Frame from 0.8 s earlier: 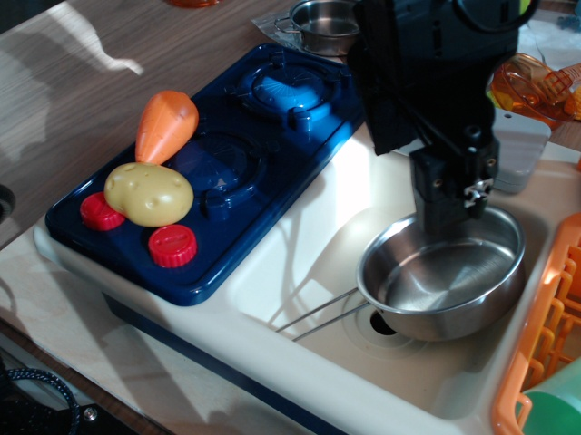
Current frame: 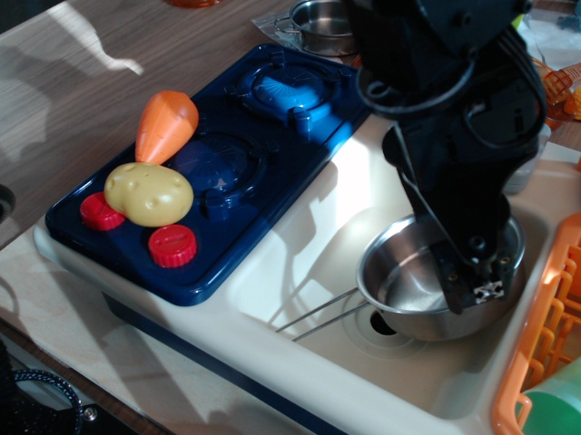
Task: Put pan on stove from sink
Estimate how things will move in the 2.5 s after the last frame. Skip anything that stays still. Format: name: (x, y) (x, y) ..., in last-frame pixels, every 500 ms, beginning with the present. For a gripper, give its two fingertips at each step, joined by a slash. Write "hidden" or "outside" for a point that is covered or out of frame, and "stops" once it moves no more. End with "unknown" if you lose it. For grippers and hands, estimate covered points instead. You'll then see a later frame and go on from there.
steel pan with wire handle: (439, 274) (440, 272) (441, 266) (443, 260) (437, 163) (369, 55)
black robot gripper: (458, 312)/(492, 297) (456, 348)/(490, 338) (455, 336)/(479, 333) (454, 325)/(469, 327) (470, 227)/(484, 235) (397, 112)/(409, 119)

